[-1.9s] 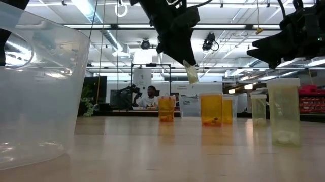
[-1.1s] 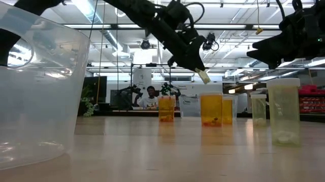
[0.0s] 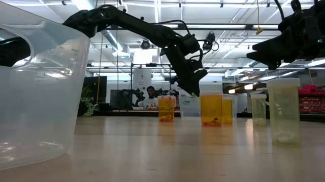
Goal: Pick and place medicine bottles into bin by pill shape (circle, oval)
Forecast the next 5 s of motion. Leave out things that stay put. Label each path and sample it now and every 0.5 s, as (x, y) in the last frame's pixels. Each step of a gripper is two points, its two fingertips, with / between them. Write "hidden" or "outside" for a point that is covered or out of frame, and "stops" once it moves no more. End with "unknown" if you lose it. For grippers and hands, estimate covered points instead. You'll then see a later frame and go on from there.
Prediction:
small pale yellow pill bottle: (196, 99) (193, 102) (193, 105) (193, 107) stops
robot's left gripper: (195, 95)/(200, 95) (192, 98)/(197, 98) (191, 102)/(195, 102) (190, 102)/(194, 103) (189, 102)/(195, 103) (189, 95)/(195, 96) (189, 87)/(195, 87) (187, 71)/(190, 69) (176, 77)/(177, 75) (167, 81)/(171, 78) (165, 89)/(169, 87)

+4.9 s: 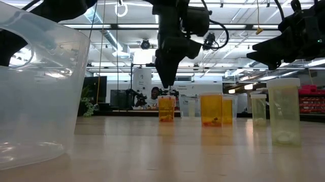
orange pill bottle: (166, 109) (166, 109) (166, 109) (166, 109) (163, 104) (152, 81) (142, 58) (124, 35) (83, 8) (1, 26) (0, 85)
robot's left gripper: (166, 87)/(171, 85) (163, 91)/(168, 89) (157, 103)/(160, 103) (163, 110)/(167, 111) (168, 110)/(172, 111) (166, 98)/(169, 98) (155, 68)/(159, 64) (130, 43)/(132, 34) (93, 15)/outside (0, 17)/outside outside

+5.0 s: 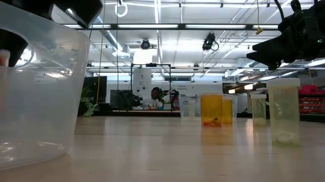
robot's left gripper: outside outside (3, 78)/outside (59, 41)/(47, 30) (131, 49)/(135, 45) (167, 72)/(177, 71) (181, 88)/(193, 83) (203, 75)/(216, 68) (204, 75)/(217, 68) (205, 79)/(216, 72) (205, 85)/(217, 79)

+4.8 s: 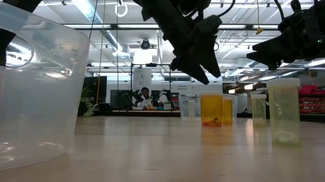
orange pill bottle: (211, 109) (211, 109) (211, 109) (212, 108) (205, 102) (166, 84) (128, 62) (86, 24) (33, 4) (10, 24) (1, 71)
robot's left gripper: (208, 82)/(219, 76) (204, 97)/(219, 91) (208, 102)/(221, 99) (212, 105)/(225, 102) (214, 95)/(222, 92) (186, 75)/(191, 71) (131, 59)/(130, 52) (95, 22)/(91, 1) outside outside outside

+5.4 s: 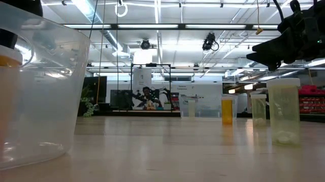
robot's left gripper: outside (3, 69)/outside (66, 29)/(55, 3) (116, 6)/outside outside outside outside outside outside outside outside

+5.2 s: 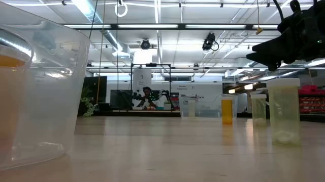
robot's left gripper: outside outside outside outside (83, 8)/(83, 7) (88, 30)/(87, 30) (89, 32)/(89, 32) (89, 37)/(89, 37) stops
robot's right gripper: (251, 51)/(246, 58) (251, 51)/(246, 58) (251, 51)/(246, 58) (251, 51)/(246, 58) (251, 50)/(246, 58) (250, 49)/(245, 57) (250, 47)/(245, 57) (246, 50)/(245, 60) (250, 64)/(247, 76) (248, 83)/(247, 92) (245, 86)/(243, 91)

